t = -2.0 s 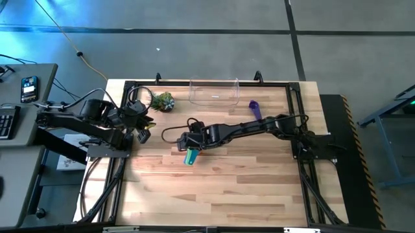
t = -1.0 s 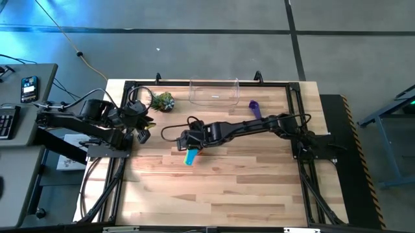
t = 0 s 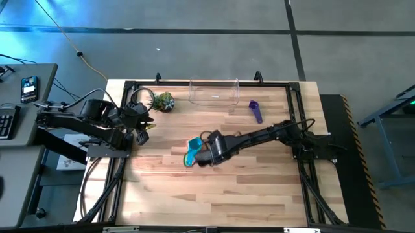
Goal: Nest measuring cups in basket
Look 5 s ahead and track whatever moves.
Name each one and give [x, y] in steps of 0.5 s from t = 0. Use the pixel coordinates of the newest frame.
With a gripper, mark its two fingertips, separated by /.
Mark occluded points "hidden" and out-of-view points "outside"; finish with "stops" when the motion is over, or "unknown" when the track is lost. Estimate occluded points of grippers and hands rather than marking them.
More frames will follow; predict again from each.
purple measuring cup: [255, 111] [255, 111] [255, 111] [255, 111] [255, 111] [255, 111] [255, 111] [254, 115] [247, 128] [232, 141] [209, 148]
robot's left gripper: [154, 120]/[156, 125] [154, 117]/[156, 121] [153, 114]/[155, 118] [153, 113]/[155, 116] [153, 113]/[155, 116] [153, 113]/[155, 116] [152, 113]/[155, 116] [152, 113]/[155, 116] [150, 114]/[152, 117] [151, 122]/[152, 126] [150, 123]/[151, 127]
robot's right gripper: [225, 147]/[227, 145] [235, 123]/[237, 120] [253, 110]/[255, 108] [249, 104]/[253, 101] [247, 106]/[251, 103] [248, 110]/[252, 107] [251, 109]/[251, 109] [250, 111]/[250, 111] [246, 121]/[246, 121] [229, 133]/[229, 133] [203, 140]/[203, 140]

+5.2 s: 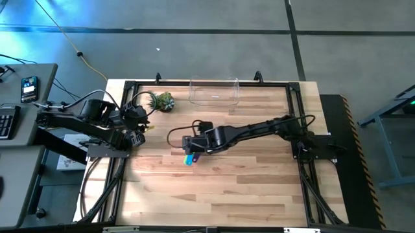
purple measuring cup: [200, 150] [195, 150] [195, 150] [195, 149] [191, 149] stops
robot's left gripper: [150, 123]/[151, 127] [150, 123]/[151, 127] [150, 123]/[151, 127] [150, 123]/[151, 127] [150, 123]/[151, 127] [149, 123]/[150, 127] [149, 126]/[150, 131] [151, 130]/[151, 134] [158, 133]/[158, 137] [168, 137]/[169, 141] [175, 142]/[175, 146]
robot's right gripper: [197, 141]/[197, 141] [195, 140]/[195, 140] [194, 141]/[194, 141] [193, 141]/[193, 141] [192, 141]/[194, 141] [176, 138]/[178, 138] [185, 124]/[187, 123] [220, 122]/[222, 121] [238, 136]/[239, 135] [226, 153]/[227, 152] [212, 155]/[213, 155]

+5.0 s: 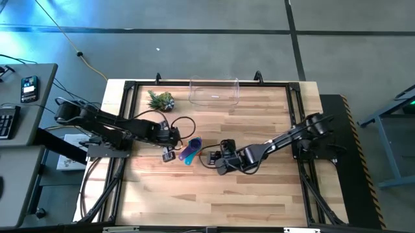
robot's left gripper: [175, 142]/[175, 146] [178, 146]/[179, 149] [180, 149]/[181, 153] [183, 151]/[183, 155] [180, 151]/[181, 155] [175, 148]/[176, 152] [179, 149]/[179, 153] [180, 149]/[181, 153] [182, 149]/[184, 152] [187, 151]/[188, 154] [192, 151]/[193, 155]
robot's right gripper: [212, 155]/[213, 155] [200, 158]/[201, 158] [196, 157]/[197, 157] [193, 156]/[194, 156] [193, 159]/[194, 159] [190, 168]/[191, 168] [205, 148]/[206, 148] [207, 122]/[208, 121] [207, 114]/[208, 113] stops

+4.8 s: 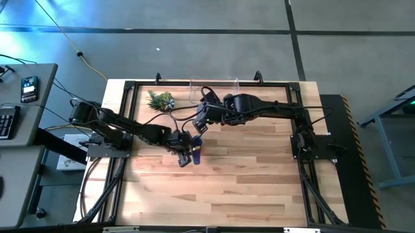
robot's left gripper: [190, 151]/[191, 155] [195, 151]/[196, 155] [194, 152]/[196, 155] [188, 150]/[189, 153] [175, 142]/[175, 146] [163, 139]/[163, 143] [163, 138]/[162, 143] [163, 138]/[162, 143] [163, 136]/[163, 140] [163, 132]/[164, 137] [163, 131]/[164, 135]
robot's right gripper: [205, 112]/[206, 111] [205, 113]/[206, 112] [205, 114]/[206, 113] [204, 117]/[205, 117] [205, 133]/[206, 133] [209, 158]/[211, 158] [208, 167]/[218, 166] [200, 163]/[211, 161] [198, 153]/[210, 151] [196, 162]/[205, 160] [197, 166]/[206, 164]

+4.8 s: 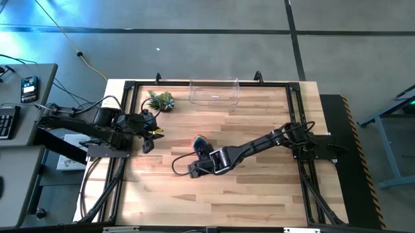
purple measuring cup: [202, 151] [202, 151] hidden hidden hidden hidden hidden hidden hidden [193, 123] [199, 102]
blue measuring cup: [201, 150] [201, 150] [201, 150] [201, 150] [201, 150] [201, 150] [200, 149] hidden hidden [192, 123] [199, 102]
stack of multicolored measuring cups: [200, 148] [200, 148] [200, 148] [200, 148] [200, 148] [200, 148] [200, 147] [198, 147] [196, 147] [194, 132] [198, 102]
robot's left gripper: [163, 132]/[164, 136] [163, 130]/[164, 134] [164, 129]/[165, 133] [163, 129]/[165, 133] [163, 129]/[164, 133] [163, 129]/[164, 133] [163, 129]/[164, 133] [163, 129]/[164, 133] [163, 129]/[164, 133] [163, 130]/[164, 135] [164, 123]/[165, 127]
robot's right gripper: [197, 166]/[205, 163] [200, 166]/[209, 163] [199, 158]/[208, 154] [198, 159]/[208, 155] [198, 158]/[207, 154] [196, 157]/[206, 154] [199, 157]/[204, 156] [196, 160]/[199, 160] [193, 161]/[194, 160] [188, 147]/[189, 147] [190, 117]/[191, 116]

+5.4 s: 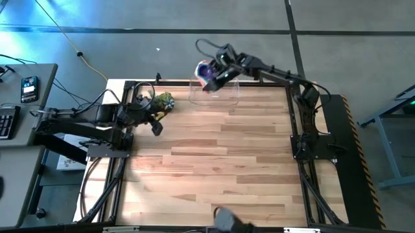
purple measuring cup: [208, 75] [209, 80] [211, 87] [210, 89] [210, 90] [209, 94] [209, 94] [209, 95] stops
blue measuring cup: [207, 75] [209, 80] [210, 87] [210, 89] [210, 90] [209, 94] [209, 94] [209, 95] stops
stack of multicolored measuring cups: [206, 74] [208, 80] [209, 86] [210, 88] [210, 89] [210, 93] [210, 93] [210, 94] stops
robot's left gripper: [165, 110]/[167, 113] [162, 102]/[165, 105] stops
robot's right gripper: [202, 91]/[203, 91] [208, 94]/[208, 94] [210, 102]/[211, 101] [209, 103]/[210, 103] [210, 103]/[211, 103] [210, 107]/[211, 106] [210, 108]/[211, 107] [210, 108]/[211, 107] [210, 106]/[213, 105] stops

